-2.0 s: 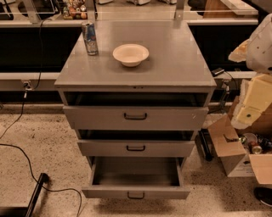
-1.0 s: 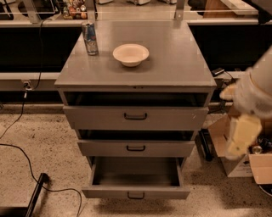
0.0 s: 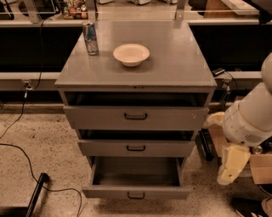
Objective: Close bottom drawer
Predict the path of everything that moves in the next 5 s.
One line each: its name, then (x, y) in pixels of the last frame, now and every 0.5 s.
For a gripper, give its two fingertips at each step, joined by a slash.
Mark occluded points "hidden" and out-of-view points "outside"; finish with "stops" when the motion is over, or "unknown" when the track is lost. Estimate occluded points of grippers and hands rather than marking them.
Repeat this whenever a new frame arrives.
robot gripper with yellow fingers: (204, 124)/(222, 182) (195, 133)/(209, 192) (185, 143)/(197, 201) (179, 149)/(185, 208) (179, 151)/(176, 207) (171, 155)/(166, 209) (149, 167)/(158, 215) (142, 177)/(149, 215) (144, 176)/(151, 215) (149, 177)/(155, 215) (161, 181)/(165, 215)

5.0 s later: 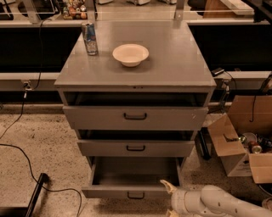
grey drawer with black handle: (136, 177) (136, 177) (136, 177) (136, 177) (136, 177) (136, 177) (136, 177) (136, 176) (136, 174) (136, 169) (136, 163)
robot gripper with yellow fingers: (161, 181)/(165, 215) (162, 181)/(166, 215) (161, 185)/(161, 213) (160, 191)/(157, 207) (158, 195)/(156, 205) (156, 198)/(155, 203) (154, 200)/(153, 203) (153, 197)/(153, 200) (153, 194)/(153, 197) (153, 189)/(153, 192) (152, 185)/(152, 188)

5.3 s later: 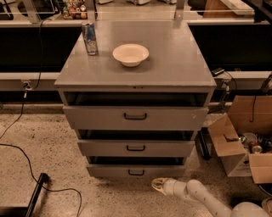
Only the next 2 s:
robot gripper with yellow fingers: (152, 182)/(152, 185) (153, 176)/(153, 179) (155, 173)/(155, 176) stops

